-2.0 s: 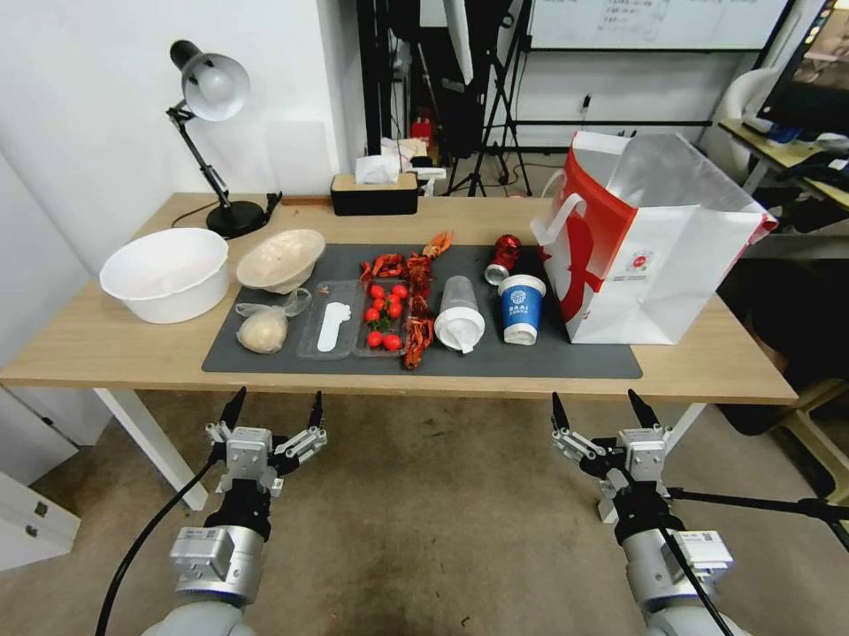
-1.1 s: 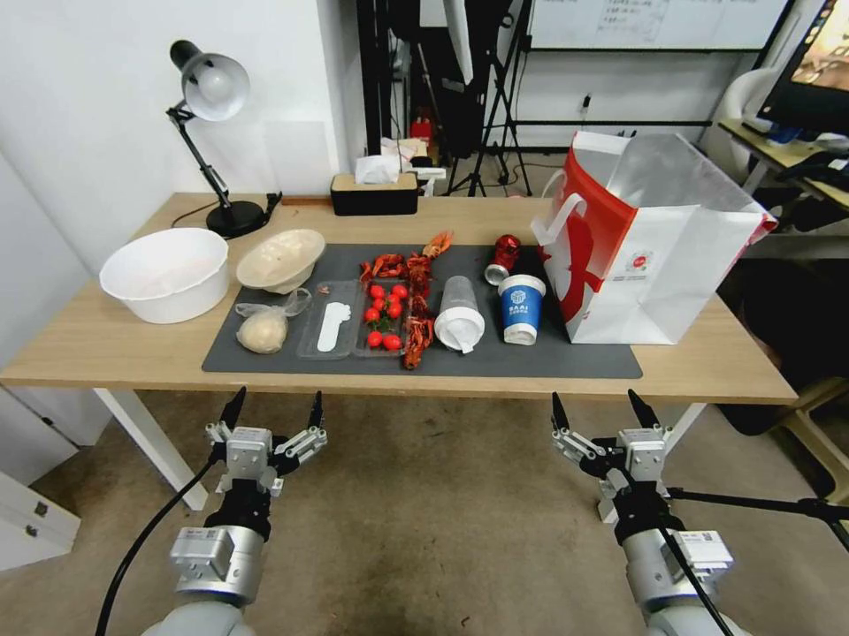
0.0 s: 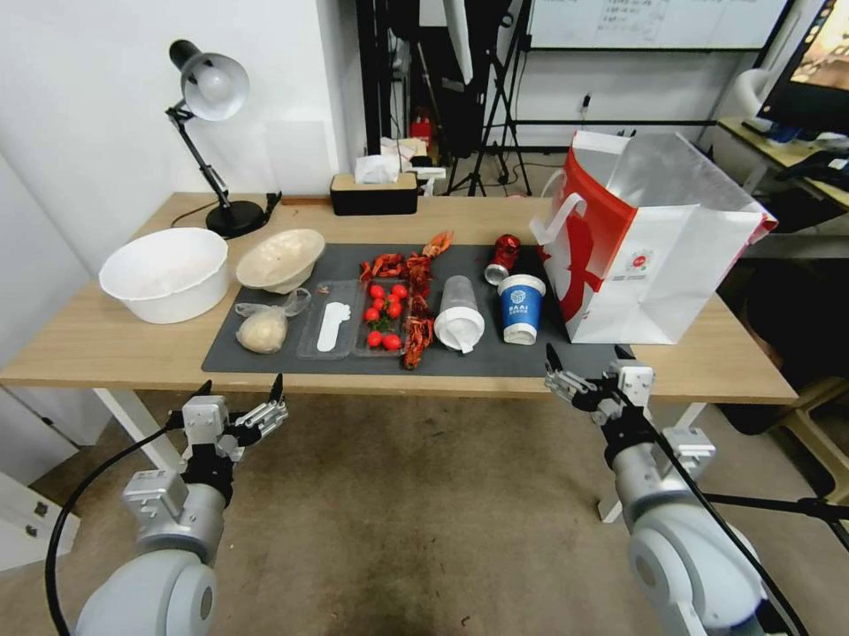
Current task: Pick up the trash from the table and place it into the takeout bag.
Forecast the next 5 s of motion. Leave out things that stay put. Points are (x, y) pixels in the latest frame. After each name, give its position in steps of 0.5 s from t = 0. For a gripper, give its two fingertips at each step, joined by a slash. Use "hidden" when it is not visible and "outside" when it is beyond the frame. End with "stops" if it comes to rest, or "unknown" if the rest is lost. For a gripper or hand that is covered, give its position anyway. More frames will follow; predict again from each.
blue paper cup: (521, 309) (521, 309) (521, 309) (518, 287) (513, 260) (508, 233) (620, 93) (695, 131) (677, 159) hidden hidden
robot's right gripper: (617, 345)/(551, 342) (581, 325)/(524, 319) (553, 306)/(501, 298) (533, 314)/(500, 308) (524, 310)/(515, 308) (507, 240)/(506, 239) (620, 98)/(619, 98) (693, 143)/(691, 143) (704, 161)/(675, 149) (723, 130)/(666, 99) (656, 136)/(585, 137)

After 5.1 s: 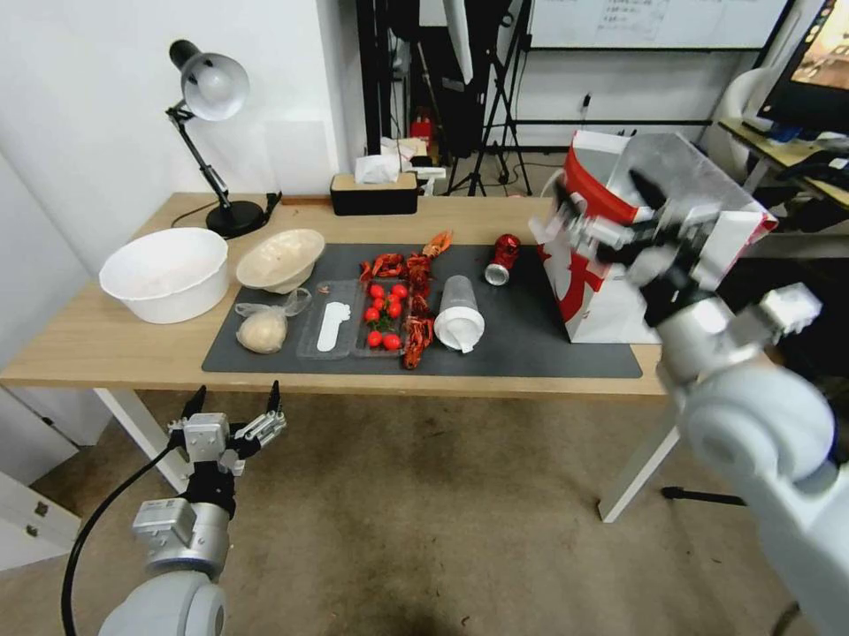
clear plastic cup with white lid: (459, 314) (459, 314) (459, 314) (459, 314) (459, 314) (459, 314) (459, 314) (459, 314) (460, 313) (463, 311) (521, 229)
robot's right gripper: (634, 168)/(561, 180) (618, 274)/(543, 287) (625, 366)/(554, 367) (610, 392)/(543, 391) (605, 383)/(538, 382) (528, 329)/(471, 331) (487, 313)/(433, 315) (488, 313)/(435, 315) (483, 318)/(431, 320) (477, 317)/(438, 318) (479, 310)/(439, 311)

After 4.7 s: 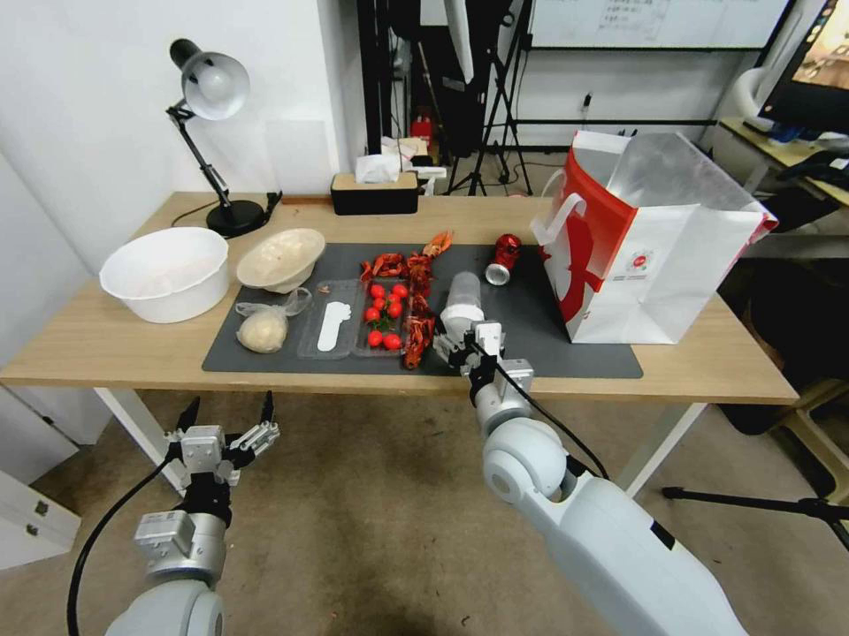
clear plastic cup with white lid: (463, 309) (559, 175) (637, 115) (664, 150) (658, 159) hidden hidden hidden hidden hidden hidden
robot's right gripper: (478, 318)/(439, 319) (489, 254)/(447, 257) (679, 120)/(626, 109) (689, 162)/(638, 150) (700, 167)/(630, 152) (718, 145)/(647, 127) (643, 146)/(563, 159) (584, 279)/(511, 305) (589, 385)/(520, 398) (588, 415)/(523, 423) (586, 362)/(523, 361)

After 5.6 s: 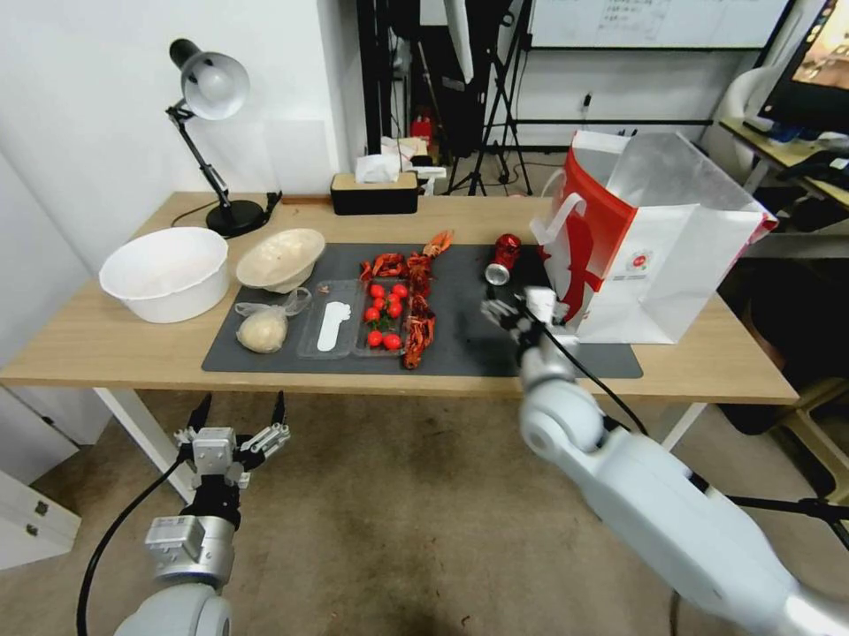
red soda can: (503, 260) (503, 260) (503, 260) (504, 258) (501, 257) (475, 220) (483, 162) (519, 109) hidden hidden hidden
robot's right gripper: (540, 281)/(487, 279) (524, 266)/(473, 265) (520, 268)/(471, 266) (518, 266)/(472, 264) (513, 268)/(488, 266) (499, 252)/(474, 250) (476, 167)/(446, 166) (597, 120)/(561, 115) (657, 166)/(619, 159) (676, 144)/(606, 127) (634, 87)/(562, 83)

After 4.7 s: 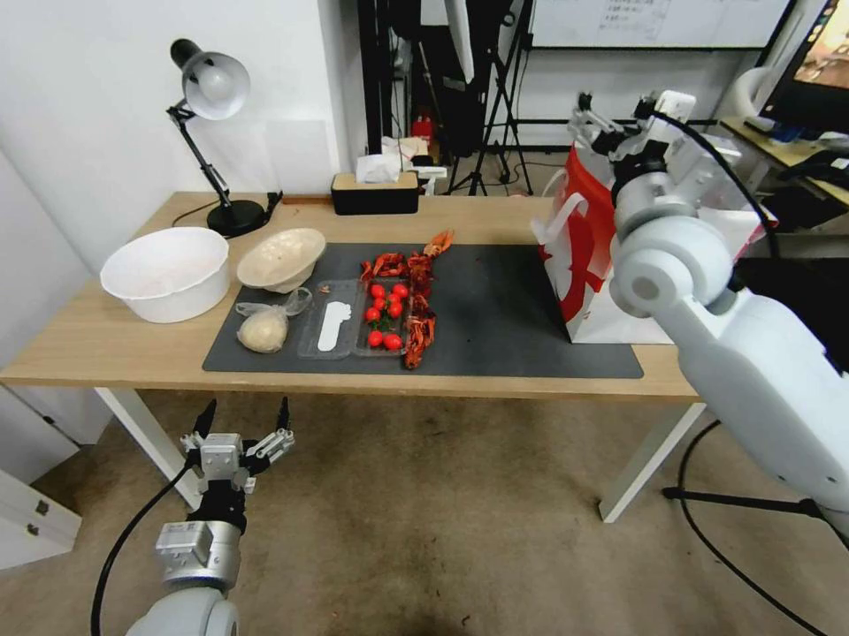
robot's left gripper: (217, 401)/(286, 398) (217, 401)/(286, 399) (214, 402)/(283, 401) (217, 401)/(286, 402) (217, 401)/(286, 402) (218, 401)/(286, 402) (219, 374)/(285, 377) (223, 334)/(283, 336) (232, 315)/(288, 320) (238, 318)/(292, 324) (244, 324)/(285, 327)
robot's right gripper: (654, 103)/(585, 85) (619, 127)/(546, 140) (613, 267)/(538, 284) (622, 356)/(547, 360) (607, 405)/(538, 404) (603, 405)/(535, 404) (604, 400)/(536, 399) (583, 383)/(516, 385) (589, 395)/(522, 395) (596, 405)/(529, 403) (598, 405)/(531, 403)

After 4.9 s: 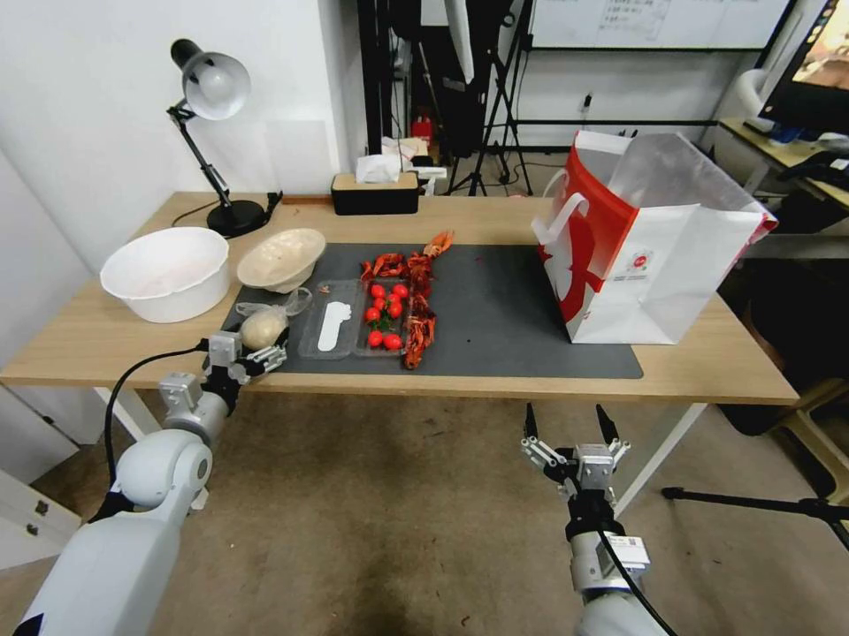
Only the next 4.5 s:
bun in clear plastic bag: (267, 325) (267, 316) (277, 287) (330, 235) (425, 193) (534, 146) (622, 139) (682, 140) (698, 147) hidden
robot's left gripper: (242, 324)/(288, 328) (255, 324)/(273, 326) (266, 291)/(270, 292) (297, 246)/(301, 247) (364, 209)/(367, 211) (471, 171)/(474, 173) (609, 145)/(613, 147) (659, 151)/(663, 153) (673, 154)/(681, 158) (654, 142)/(692, 162)
robot's right gripper: (598, 405)/(531, 404) (598, 407)/(531, 405) (596, 409)/(530, 406) (596, 409)/(529, 407) (598, 406)/(531, 404) (603, 402)/(536, 401) (609, 402)/(541, 399) stops

